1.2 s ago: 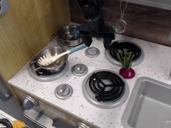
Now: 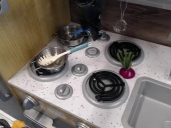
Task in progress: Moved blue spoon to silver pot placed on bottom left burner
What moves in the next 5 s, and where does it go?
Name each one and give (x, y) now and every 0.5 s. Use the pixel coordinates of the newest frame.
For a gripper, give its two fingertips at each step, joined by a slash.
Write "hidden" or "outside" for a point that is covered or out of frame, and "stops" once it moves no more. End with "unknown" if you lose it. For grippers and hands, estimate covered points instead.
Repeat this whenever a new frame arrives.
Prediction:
blue-handled metal spoon: (81, 32) (81, 32) (81, 32) (81, 32) (81, 32) (81, 32) (81, 32) (79, 31) (77, 31) (76, 29) (75, 27)
small silver pot: (71, 36) (71, 36) (71, 36) (71, 36) (71, 36) (71, 36) (71, 36) (70, 36) (68, 36) stops
black robot gripper: (87, 33)/(94, 41) (78, 29)/(85, 36) (72, 28)/(78, 34) (72, 29)/(79, 35) (72, 30)/(79, 37) (72, 32)/(78, 38) (72, 33)/(77, 39) (71, 34)/(75, 39) (70, 36)/(73, 39) (71, 34)/(73, 37) (72, 32)/(75, 36)

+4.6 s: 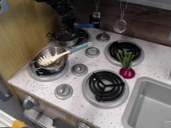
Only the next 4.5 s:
blue-handled metal spoon: (76, 28) (75, 26) (72, 28) (66, 37) (61, 40) (60, 42) (61, 46) (61, 48) (60, 51) (60, 53)
black robot gripper: (71, 33)/(74, 37) (72, 31)/(75, 35) (71, 33)/(74, 37) (62, 42)/(65, 45) (58, 44)/(61, 47) (57, 46)/(60, 49) (59, 50)/(62, 53) (58, 52)/(61, 55) (57, 54)/(60, 57) (56, 55)/(59, 58)

